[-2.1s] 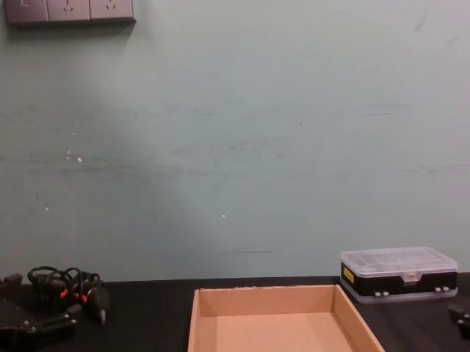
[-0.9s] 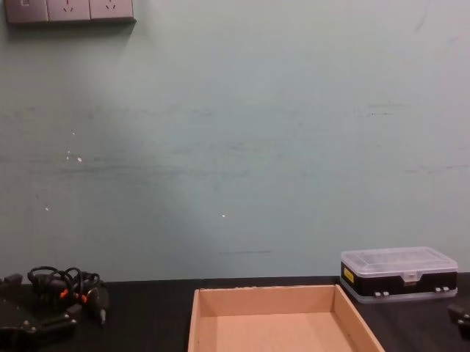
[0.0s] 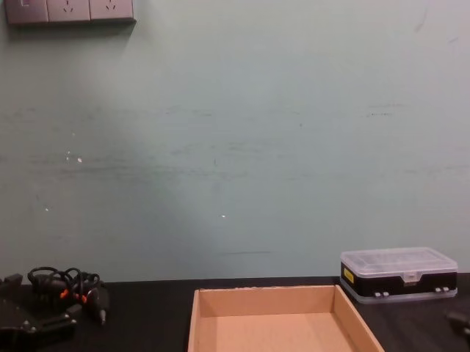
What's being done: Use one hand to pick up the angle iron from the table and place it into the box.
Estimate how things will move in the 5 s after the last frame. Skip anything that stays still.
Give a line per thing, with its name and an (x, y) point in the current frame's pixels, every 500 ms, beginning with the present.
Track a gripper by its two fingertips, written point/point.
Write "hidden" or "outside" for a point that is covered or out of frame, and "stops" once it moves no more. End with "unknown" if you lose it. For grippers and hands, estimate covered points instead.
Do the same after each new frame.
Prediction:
silver angle bracket: hidden hidden hidden hidden hidden hidden hidden hidden (405, 350) (352, 310) (309, 291)
robot's right gripper: (457, 324)/outside outside outside outside outside outside outside outside outside (348, 264)/(353, 260) (316, 269)/(320, 266)

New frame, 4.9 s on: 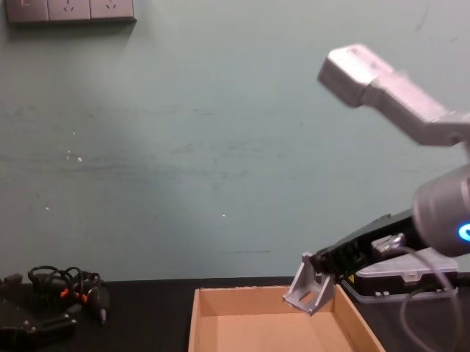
silver angle bracket: (310, 287) (306, 304) (305, 312) (318, 326) (326, 326) stops
robot's right gripper: (318, 263)/(322, 260) (312, 283)/(316, 280) (312, 292)/(316, 290) (302, 296)/(320, 285) (291, 304)/(330, 280) (290, 306)/(334, 275) (341, 325)/(380, 282) outside outside outside outside

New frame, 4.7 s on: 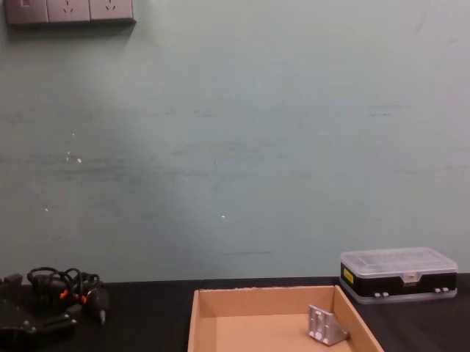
silver angle bracket: hidden hidden hidden hidden hidden hidden (283, 325) (272, 326) (271, 335) (272, 341) (272, 342)
robot's right gripper: outside outside outside outside outside outside/(332, 336) (275, 304)/(294, 292) (264, 312)/(285, 301) (251, 315)/(272, 304) (245, 318)/(278, 300) (241, 322)/(284, 298)

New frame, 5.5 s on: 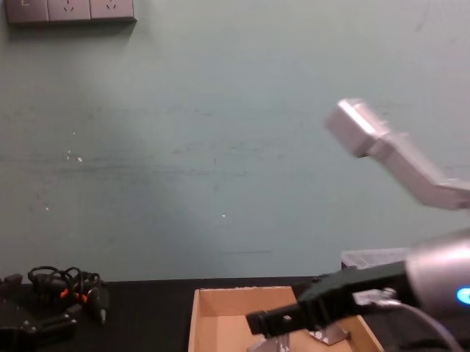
silver angle bracket: hidden hidden hidden hidden hidden hidden hidden hidden hidden (271, 325) (293, 307)
robot's right gripper: (253, 325)/(296, 293) outside outside outside outside outside outside outside outside (238, 304)/(275, 277) (267, 309)/(300, 285)

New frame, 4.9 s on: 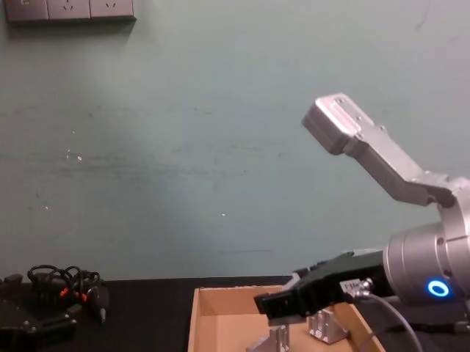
silver angle bracket: (289, 303) (308, 321) (312, 326) (294, 342) (291, 345) stops
robot's right gripper: (261, 305)/(295, 281) (282, 323)/(314, 299) (286, 329)/(318, 304) (280, 332)/(324, 299) (280, 332)/(324, 299) (280, 326)/(325, 293) (312, 282)/(363, 257) (350, 272)/(406, 246) (354, 280)/(409, 253) stops

